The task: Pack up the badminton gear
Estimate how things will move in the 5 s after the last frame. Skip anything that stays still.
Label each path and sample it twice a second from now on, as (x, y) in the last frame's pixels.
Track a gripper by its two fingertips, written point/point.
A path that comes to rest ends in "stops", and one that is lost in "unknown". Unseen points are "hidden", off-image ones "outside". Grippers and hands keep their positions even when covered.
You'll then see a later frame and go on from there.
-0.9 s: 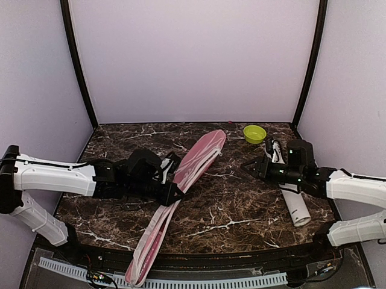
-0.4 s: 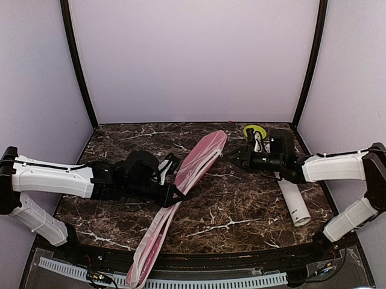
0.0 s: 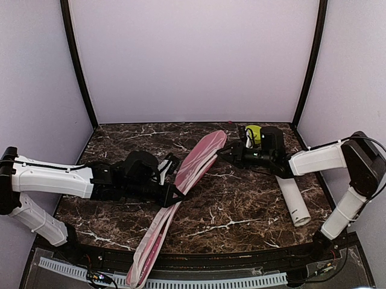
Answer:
pink racket bag: (177, 201) (177, 201) (177, 201) (177, 201) (177, 201) (177, 201) (177, 201) (179, 205) (182, 208) (184, 207) (186, 206)
robot's left gripper: (183, 198)/(184, 198) (183, 197)/(183, 197) (183, 197)/(183, 197) (183, 197)/(183, 197) (183, 197)/(183, 197) (183, 197)/(183, 197) (183, 197)/(183, 197) (186, 198)/(186, 198) (197, 165)/(208, 166) (212, 163)/(224, 164) (222, 165)/(223, 165)
robot's right gripper: (218, 152)/(222, 156) (218, 152)/(219, 154) (218, 150)/(220, 153) (219, 151)/(221, 152) (219, 151)/(220, 153) (218, 154)/(220, 156) (217, 154)/(218, 155) (208, 172)/(208, 172) (213, 176)/(213, 176) (215, 177)/(215, 177) (218, 179)/(218, 179)

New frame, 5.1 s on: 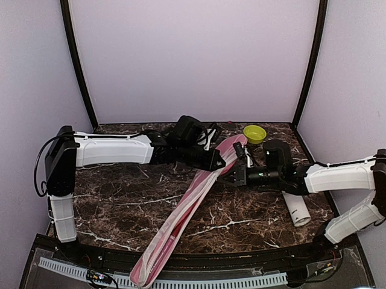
pink racket bag: (186, 206) (189, 201) (198, 187) (202, 175) (203, 171) (209, 170) (220, 172) (218, 172) stops
robot's left gripper: (223, 164)/(223, 164) (220, 150)/(220, 150) (207, 134)/(208, 134) (186, 128)/(186, 128) (175, 131)/(176, 131) (179, 134)/(179, 134) (184, 157)/(193, 157) (172, 155)/(186, 155) (128, 157)/(142, 153) (77, 160)/(93, 154) (77, 165)/(97, 162)
robot's right gripper: (218, 180)/(218, 180) (213, 187)/(213, 187) (202, 204)/(202, 204) (215, 232)/(215, 232) (240, 244)/(240, 244) (249, 219)/(249, 219) (248, 216)/(253, 217) (241, 200)/(258, 202) (261, 154)/(278, 162) (307, 149)/(323, 158) (310, 158)/(327, 167)

